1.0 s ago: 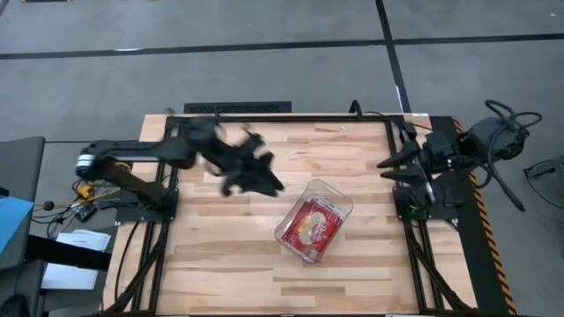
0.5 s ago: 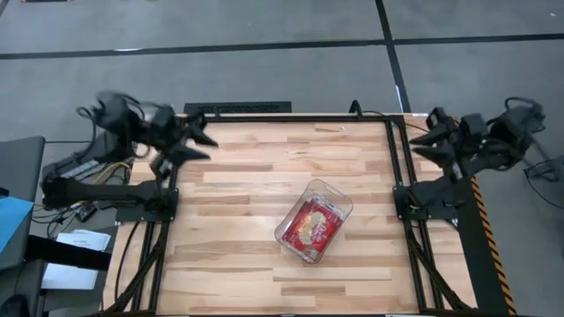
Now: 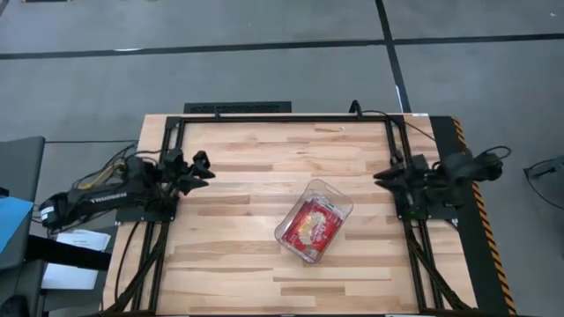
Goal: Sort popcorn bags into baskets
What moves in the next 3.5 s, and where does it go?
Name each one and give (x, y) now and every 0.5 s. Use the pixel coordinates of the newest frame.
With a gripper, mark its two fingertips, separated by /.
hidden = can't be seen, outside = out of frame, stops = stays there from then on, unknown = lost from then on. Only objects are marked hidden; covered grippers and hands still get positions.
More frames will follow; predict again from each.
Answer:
robot's left gripper: (213, 175)/(206, 182) (220, 178)/(215, 185) (226, 184)/(223, 188) (226, 188)/(226, 191) (225, 180)/(227, 183) stops
robot's right gripper: (378, 181)/(376, 175) (355, 189)/(354, 183) stops

